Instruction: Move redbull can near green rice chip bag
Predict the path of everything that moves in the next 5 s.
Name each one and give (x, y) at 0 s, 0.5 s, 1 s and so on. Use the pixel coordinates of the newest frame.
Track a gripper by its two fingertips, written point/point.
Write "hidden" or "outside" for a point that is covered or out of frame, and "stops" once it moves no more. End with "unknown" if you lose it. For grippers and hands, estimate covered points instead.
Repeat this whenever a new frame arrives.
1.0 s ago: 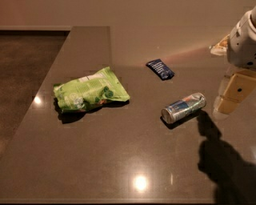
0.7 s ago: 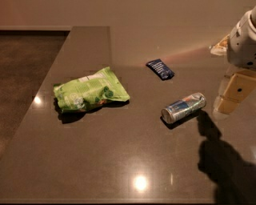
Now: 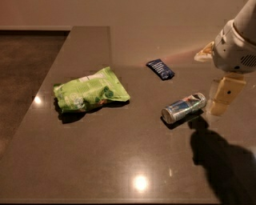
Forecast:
Red Bull can: (184, 108) (184, 108) (184, 108) (184, 108) (183, 109) (179, 107) (165, 105) (152, 106) (143, 111) (137, 110) (132, 110)
robot gripper: (195, 58)/(212, 119) (185, 70)/(208, 126) (181, 77)/(207, 129) (179, 84)/(203, 127) (180, 97)/(194, 121) (177, 99)/(184, 115) (165, 98)/(170, 113) (152, 99)/(158, 114) (144, 103)/(149, 118) (139, 103)/(142, 118) (134, 102)/(136, 118)

